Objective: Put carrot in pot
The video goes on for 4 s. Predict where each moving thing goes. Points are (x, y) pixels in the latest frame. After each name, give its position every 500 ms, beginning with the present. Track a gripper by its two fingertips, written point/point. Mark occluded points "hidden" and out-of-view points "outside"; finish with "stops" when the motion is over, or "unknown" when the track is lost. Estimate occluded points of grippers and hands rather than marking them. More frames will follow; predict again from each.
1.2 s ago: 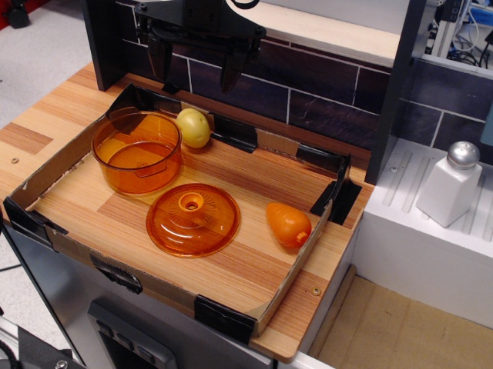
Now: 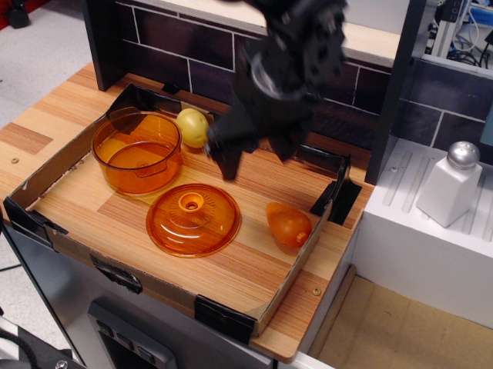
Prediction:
orange toy carrot: (289, 224) (289, 224) (286, 224) (277, 223) hidden hidden (145, 118) (151, 151) (157, 150)
black robot gripper: (230, 179)/(284, 160) (253, 241)/(305, 213) (260, 266)/(305, 236) (264, 264)/(301, 240) (231, 217)/(265, 194) (180, 161)/(214, 139) (134, 135)/(171, 113) (132, 130)/(175, 106) (126, 105)/(173, 86)

